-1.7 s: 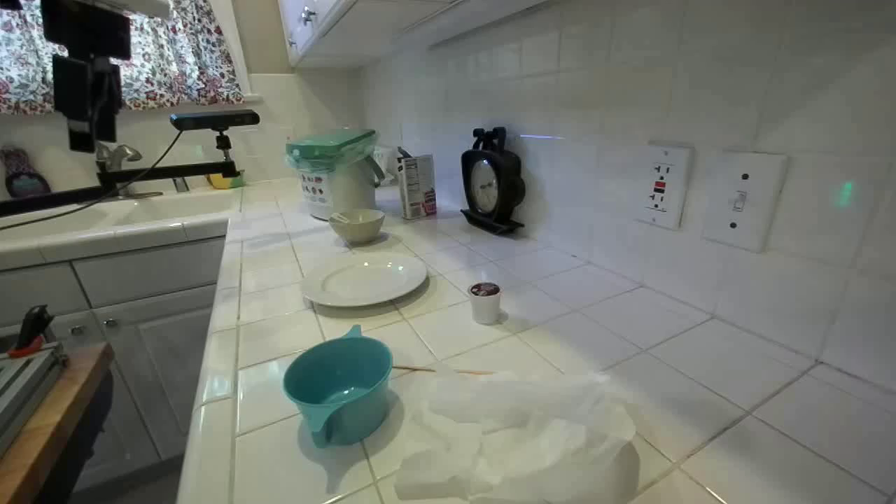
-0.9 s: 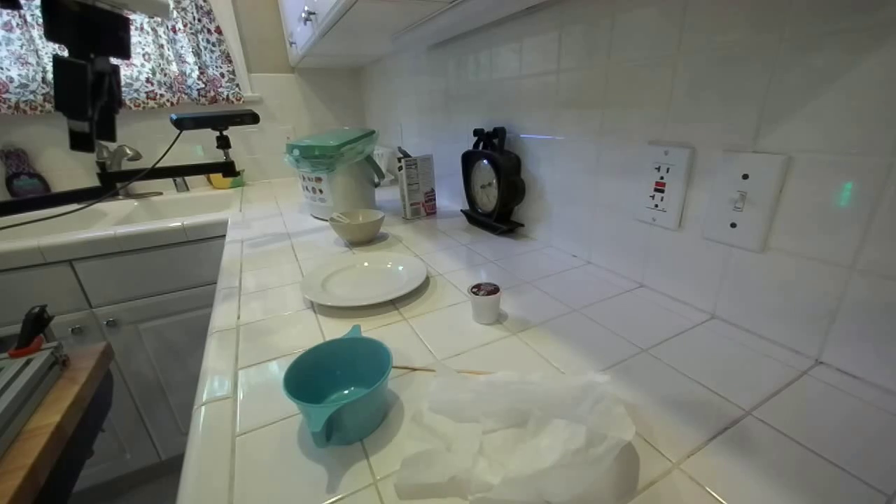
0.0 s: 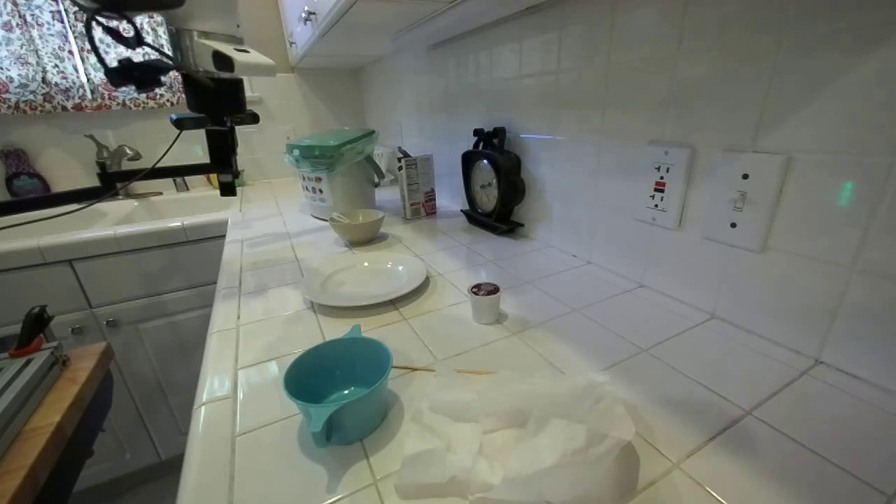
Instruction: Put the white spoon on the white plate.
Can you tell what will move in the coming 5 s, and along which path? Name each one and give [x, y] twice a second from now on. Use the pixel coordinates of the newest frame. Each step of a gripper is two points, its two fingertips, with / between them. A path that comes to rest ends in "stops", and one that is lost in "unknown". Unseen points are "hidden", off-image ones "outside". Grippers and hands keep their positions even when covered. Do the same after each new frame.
white plastic spoon: [349, 223] [349, 223] [349, 223] [349, 223] [349, 223] [349, 223] [351, 222] [357, 220] [358, 216] [356, 204] [352, 197]
gripper: [230, 195]/[232, 180] [280, 204]/[276, 187] [315, 216]/[307, 199] [331, 219]/[322, 203] [332, 219]/[325, 207] [333, 222]/[326, 212] [334, 222]/[332, 219] [336, 216]/[336, 216] [338, 210]/[337, 209] [338, 197]/[337, 196] [329, 192]/[329, 191]

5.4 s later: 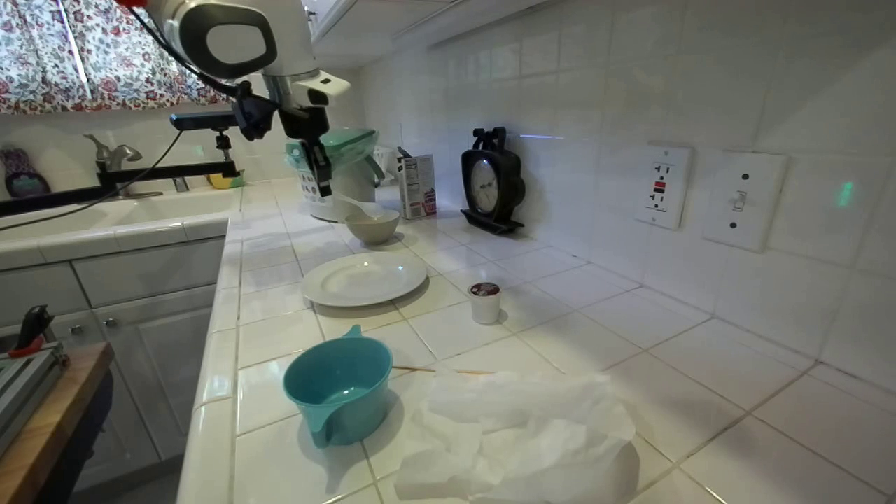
white plastic spoon: [350, 206] [351, 203] [351, 194] [349, 203] [342, 215] [331, 233] [327, 245] [325, 258] [325, 263] [330, 264] [338, 264]
gripper: [327, 195]/[327, 195] [325, 194]/[324, 193] [320, 183]/[319, 182] [315, 190]/[315, 189] [300, 200]/[301, 199] [289, 220]/[289, 219] [288, 231]/[289, 229] [287, 246]/[287, 244] [285, 255]/[286, 253] [288, 257]/[288, 255] [296, 258]/[296, 257]

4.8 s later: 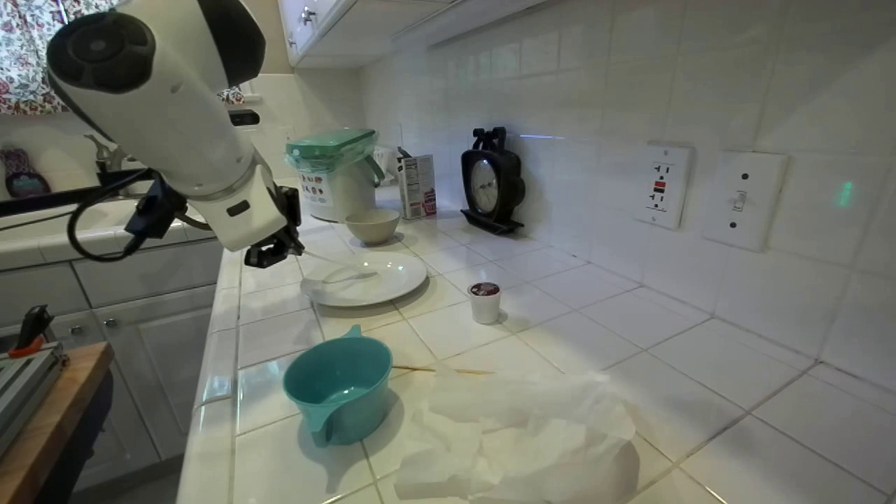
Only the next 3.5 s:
gripper: [295, 255]/[295, 253] [299, 265]/[299, 264] [304, 271]/[305, 266] [300, 289]/[310, 254] [290, 291]/[305, 242] [281, 255]/[294, 218] [252, 215]/[270, 200] [249, 215]/[268, 200]

